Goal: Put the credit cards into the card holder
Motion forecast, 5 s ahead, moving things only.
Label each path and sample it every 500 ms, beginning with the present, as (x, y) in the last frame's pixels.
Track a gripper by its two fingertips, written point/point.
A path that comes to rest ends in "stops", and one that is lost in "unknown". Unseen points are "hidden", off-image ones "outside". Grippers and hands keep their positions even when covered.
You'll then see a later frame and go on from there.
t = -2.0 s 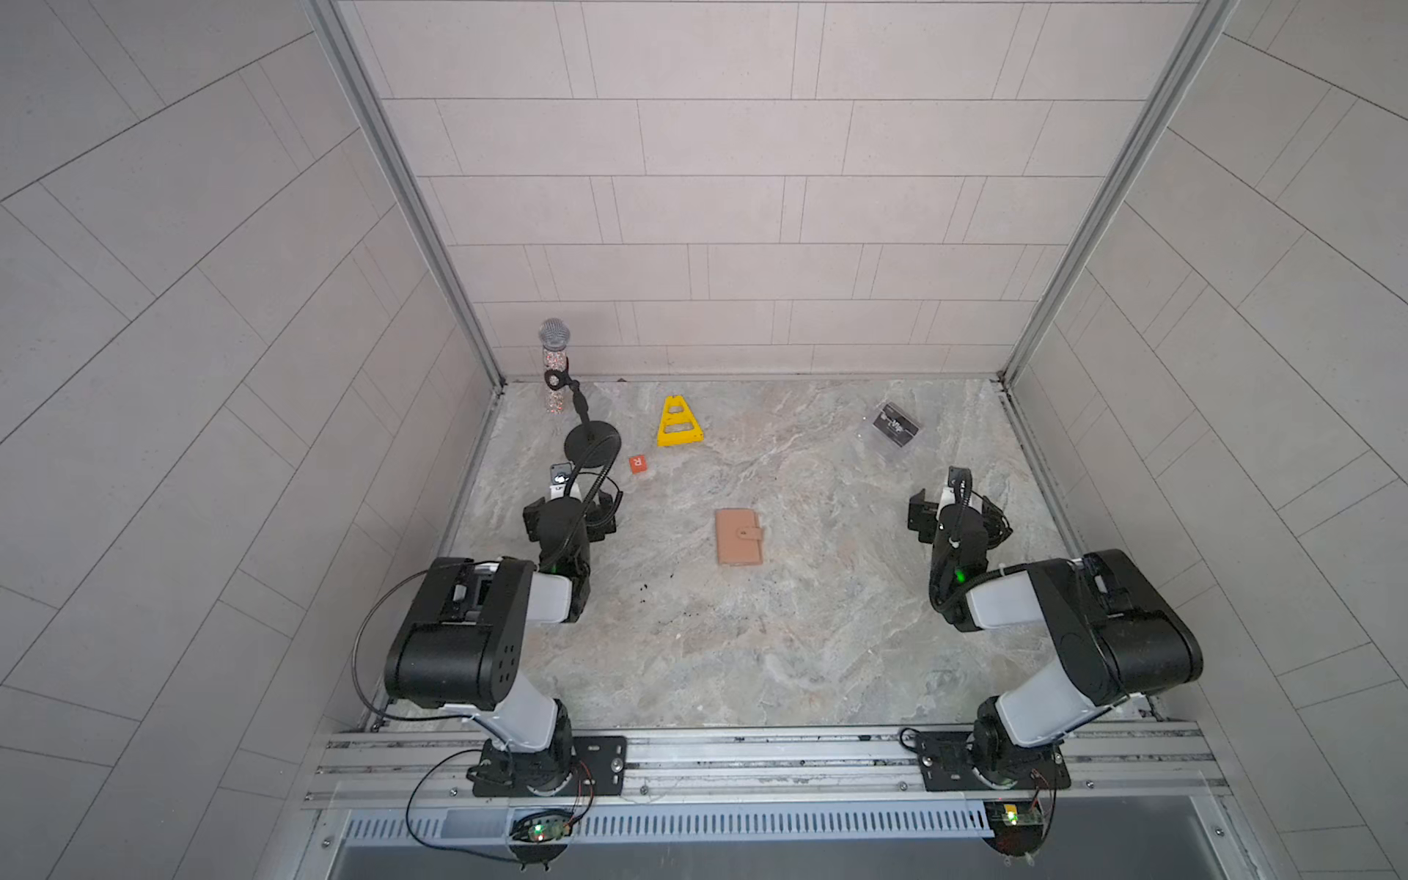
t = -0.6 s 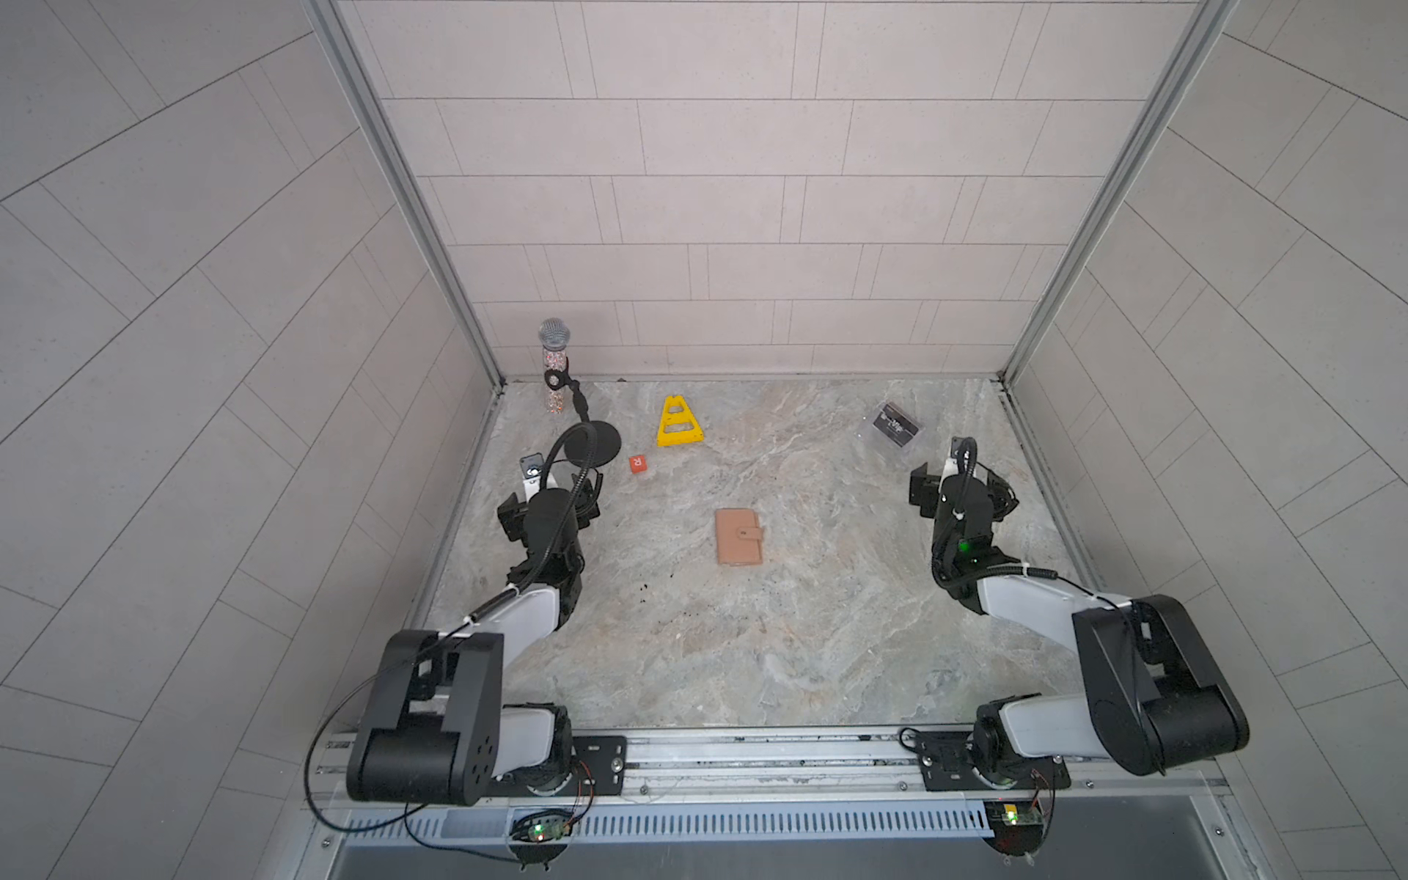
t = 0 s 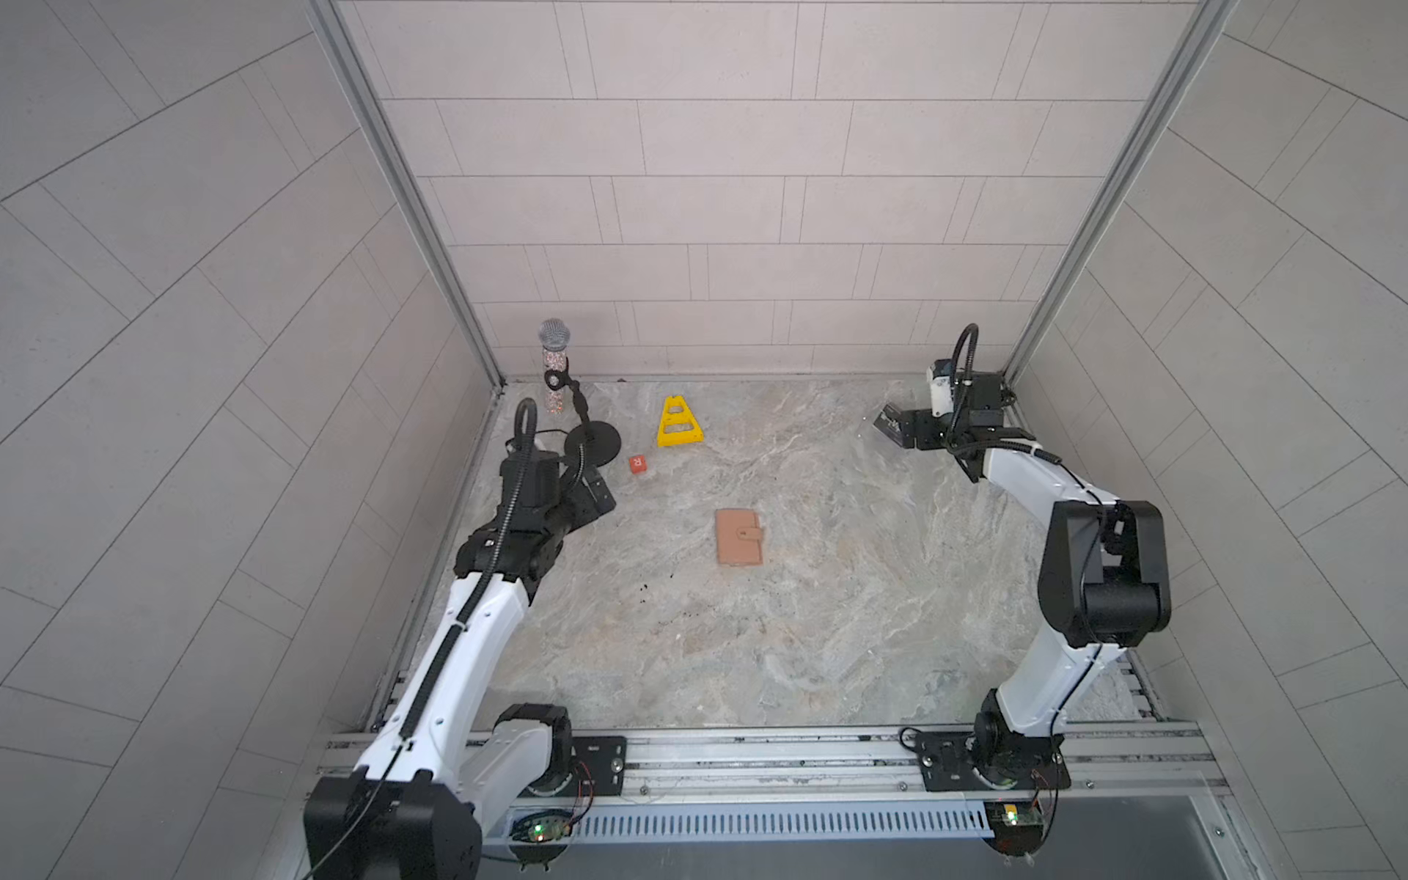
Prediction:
clear plastic card stand: (889, 433) (889, 433) (889, 433) (887, 435) (885, 446) (879, 471) (871, 514) (872, 533) stops
black credit card: (895, 422) (895, 422) (895, 422) (894, 424) (893, 437) (888, 463) (882, 510) (883, 528) stops
left gripper: (594, 475)/(614, 508) (616, 504)/(625, 541) (618, 508)/(625, 545) (618, 508)/(625, 546) (620, 510)/(626, 547) (622, 512)/(628, 549) (623, 513)/(630, 550) (646, 517)/(649, 554) (699, 528)/(699, 560) (717, 528)/(720, 547) (726, 529)/(730, 541)
right gripper: (900, 444)/(898, 414) (898, 427)/(893, 400) (892, 429)/(889, 406) (891, 435)/(889, 418) (891, 448)/(889, 434) (886, 476)/(886, 462) (878, 520)/(880, 509) (878, 535)/(879, 519) (863, 535)/(859, 512) (776, 536)/(775, 519) (740, 539)/(740, 525)

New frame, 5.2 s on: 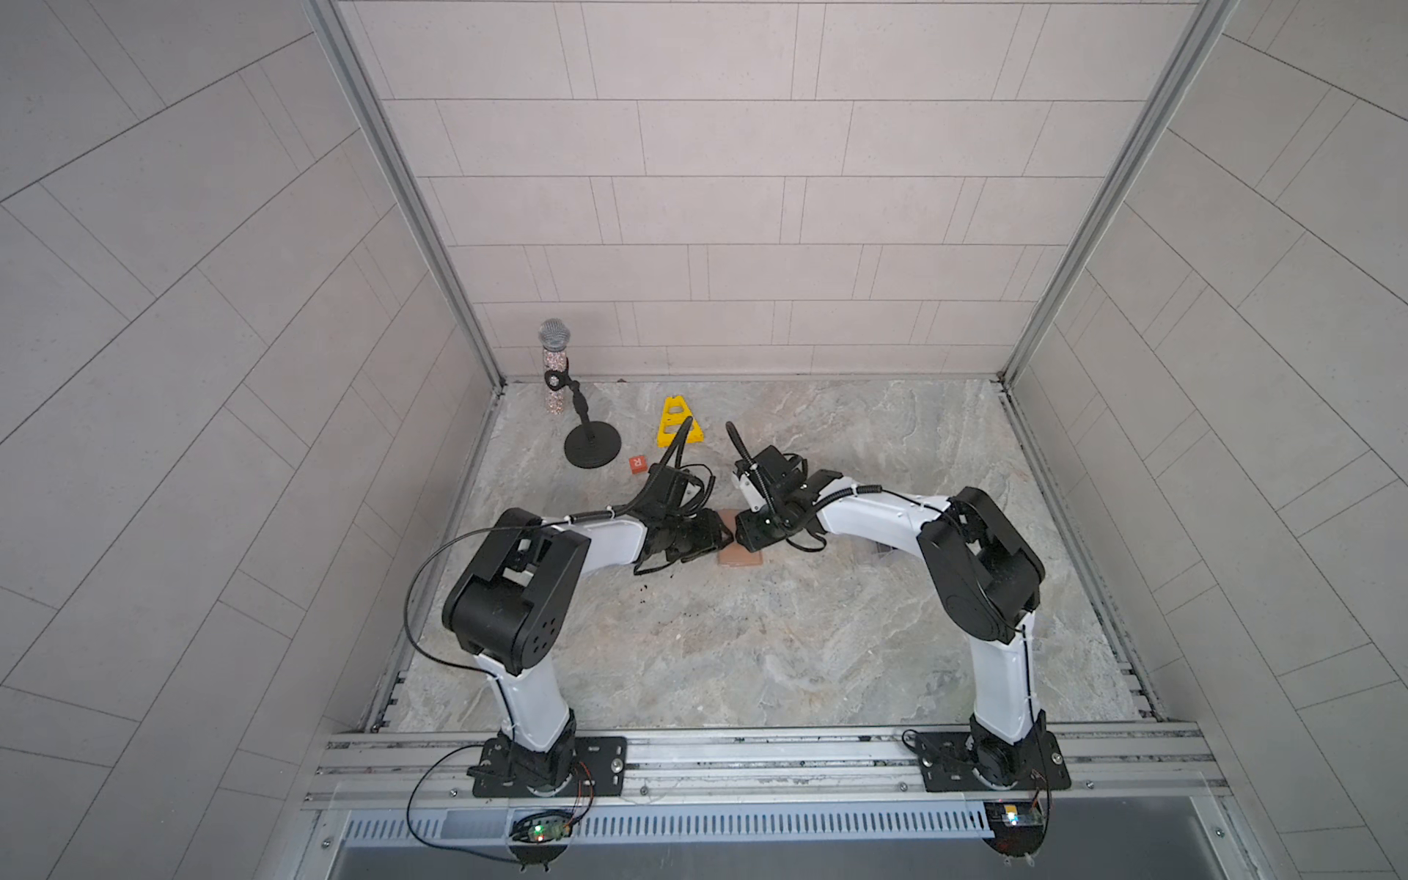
left gripper: (728, 530)/(730, 541) (726, 533)/(728, 544) (726, 537)/(728, 548) (728, 539)/(731, 551) (735, 539)/(737, 552) (746, 543)/(748, 557) (746, 541)/(747, 554) (740, 543)/(740, 556) (722, 554)/(721, 568) (715, 561)/(712, 577) (720, 544)/(714, 565)
right gripper: (739, 541)/(739, 528) (740, 542)/(739, 531) (752, 547)/(747, 532) (764, 550)/(757, 532) (777, 550)/(770, 530) (770, 550)/(763, 530) (767, 545)/(761, 528) (767, 543)/(761, 527) (775, 554)/(768, 537) (784, 573)/(778, 558) (787, 574)/(781, 559)

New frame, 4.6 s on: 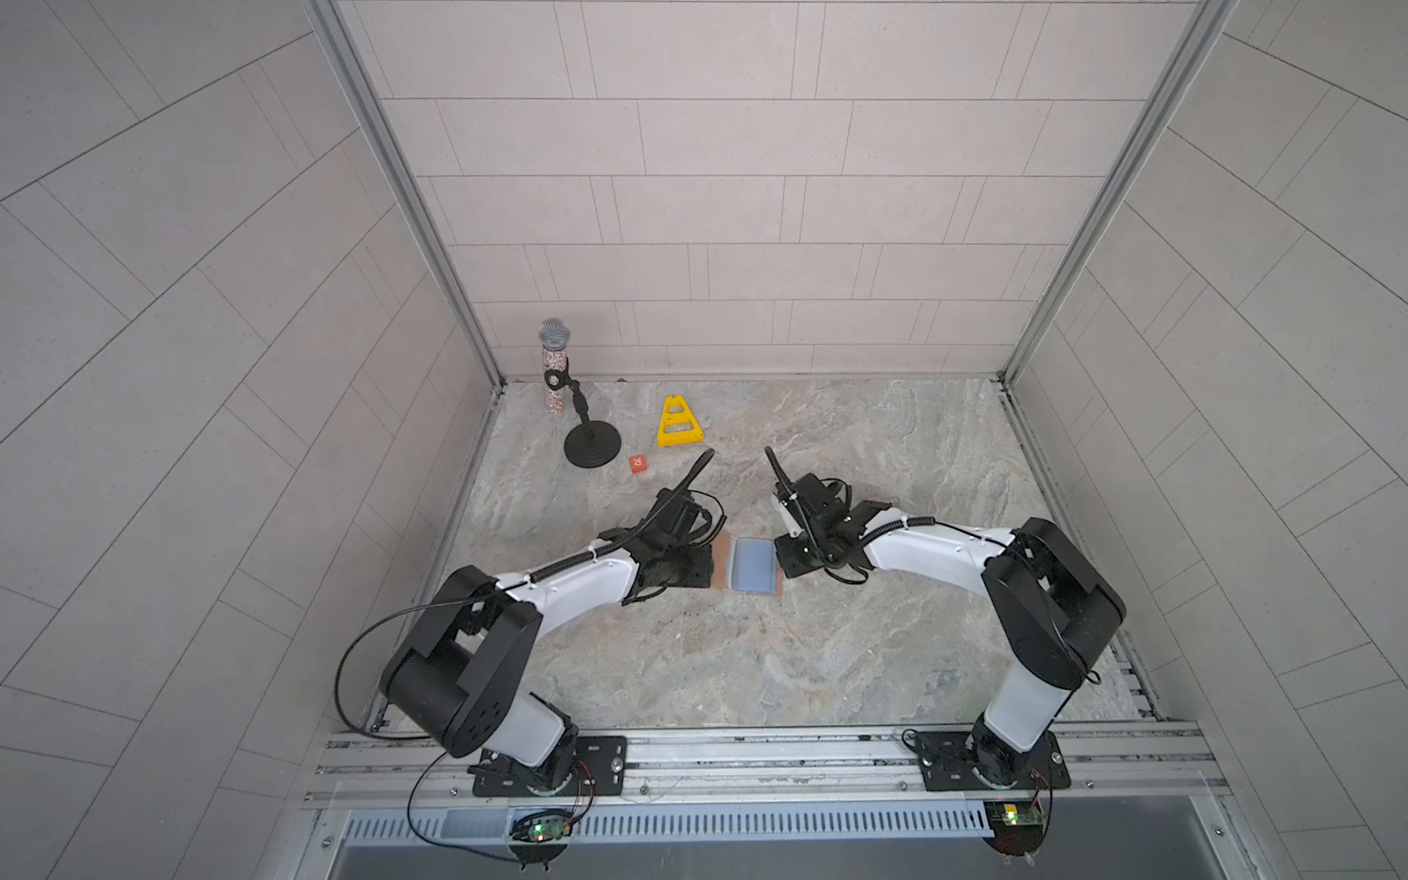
left gripper: (713, 563)/(711, 579) (722, 539)/(715, 561) (748, 537)/(741, 554) (748, 545)/(743, 560) (748, 553)/(744, 566) stops

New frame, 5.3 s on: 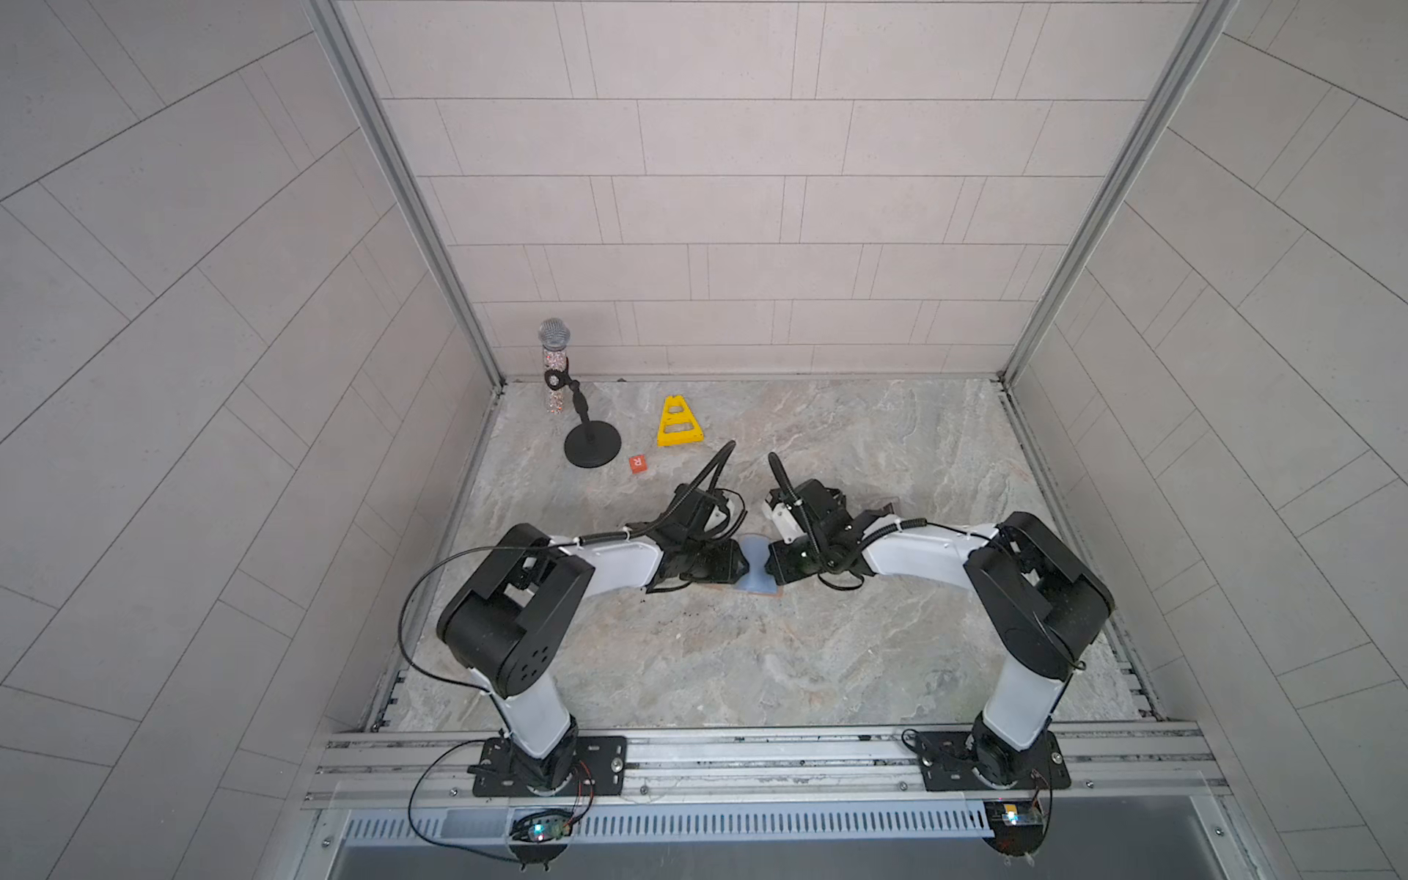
left gripper: (748, 563)/(746, 574) (746, 565)/(743, 576) (744, 564)/(742, 575) (743, 563)/(741, 574) (742, 564)/(741, 575) (744, 565)/(741, 576) (744, 565)/(741, 576) (748, 565)/(745, 576) (749, 557)/(744, 570) (733, 550)/(726, 567) (720, 556)/(714, 575)
right gripper: (772, 576)/(768, 563) (772, 576)/(768, 563) (771, 576)/(766, 563) (769, 576)/(765, 563) (773, 576)/(769, 564) (778, 579)/(774, 566) (768, 580)/(764, 569) (766, 583)/(761, 571) (761, 582)/(757, 570) (741, 577)/(738, 566) (724, 571)/(721, 560)

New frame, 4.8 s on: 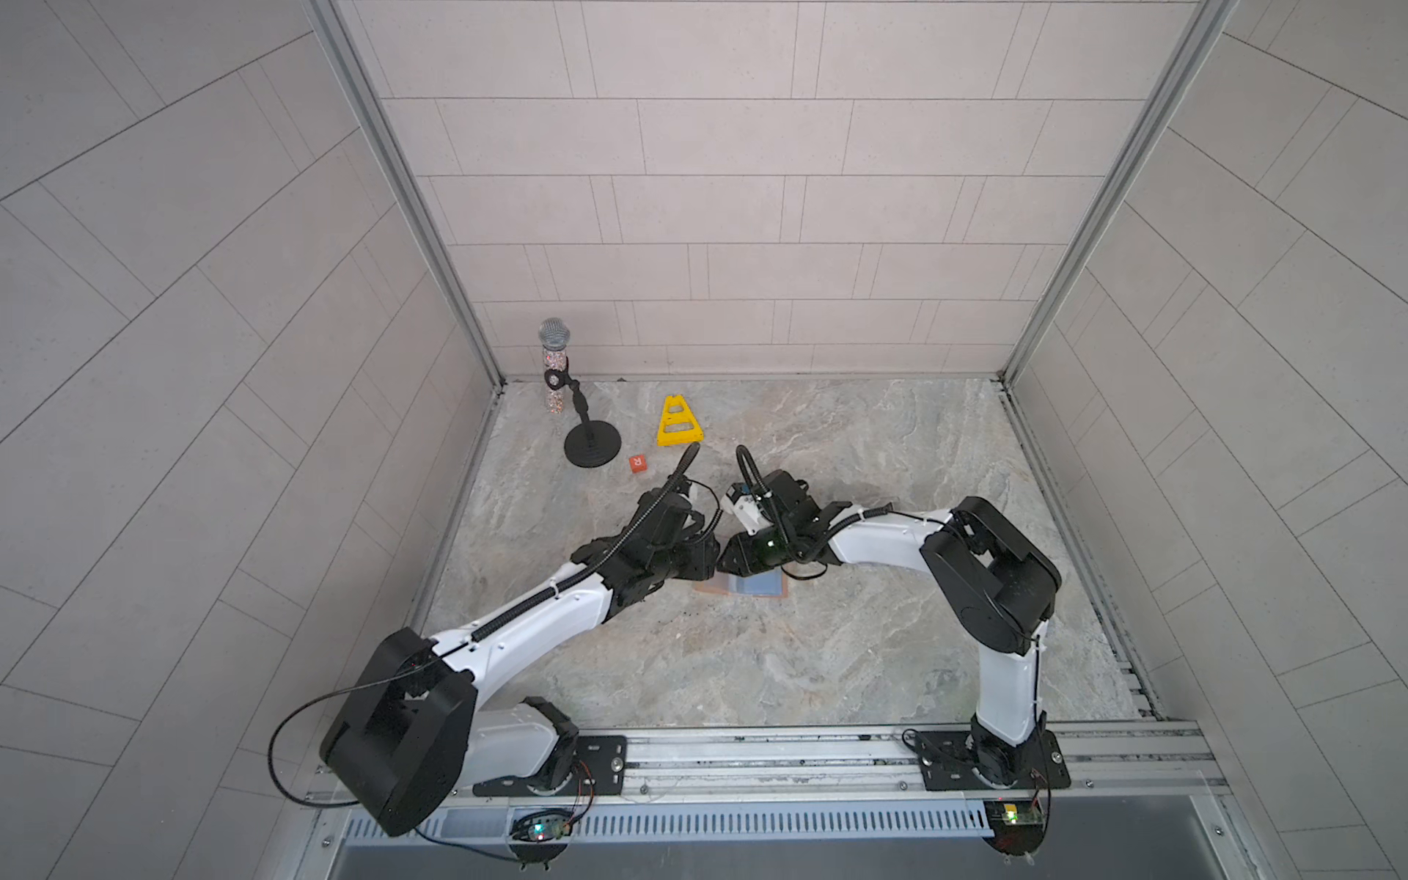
left gripper: (719, 552)/(713, 572) (721, 561)/(716, 579) (725, 568)/(721, 584) (738, 556)/(734, 569) (784, 527)/(781, 542) (839, 513)/(839, 529) (868, 510)/(868, 525) stops
right gripper: (722, 572)/(719, 561) (727, 568)/(723, 557) (748, 571)/(743, 560) (763, 558)/(758, 547) (847, 532)/(843, 519) (895, 521)/(891, 507) stops

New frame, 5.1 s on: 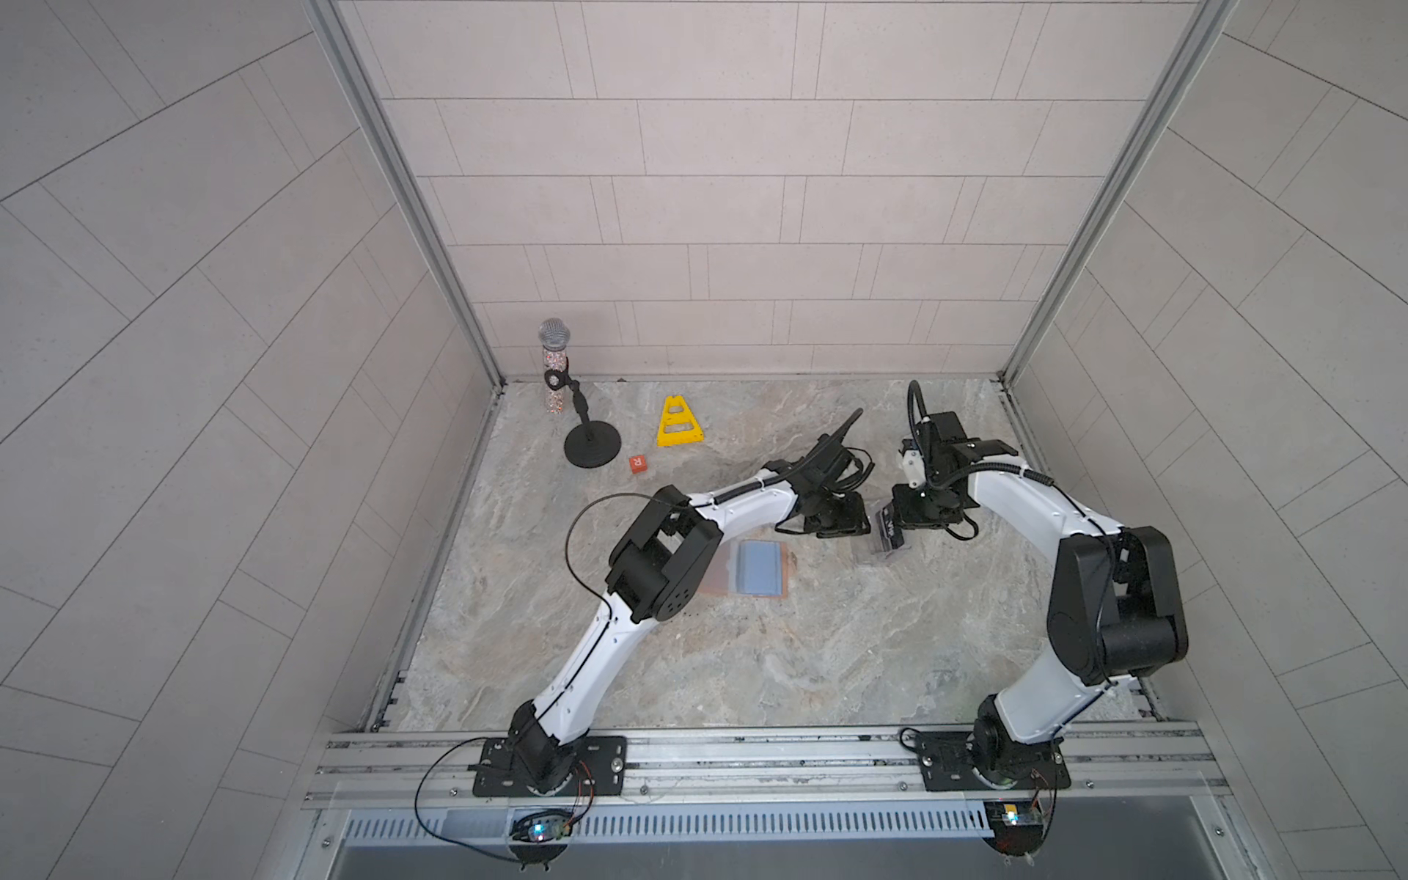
black credit card: (889, 526) (891, 526) (891, 526) (891, 526) (893, 524) (896, 501) (893, 495) (891, 504) stops
left gripper: (869, 519)/(869, 532) (869, 519)/(869, 532) (869, 519)/(869, 532) (869, 519)/(869, 532) (869, 519)/(869, 532) (875, 509)/(877, 523) (873, 497)/(876, 513) (827, 486)/(827, 502) (836, 495)/(834, 510) stops

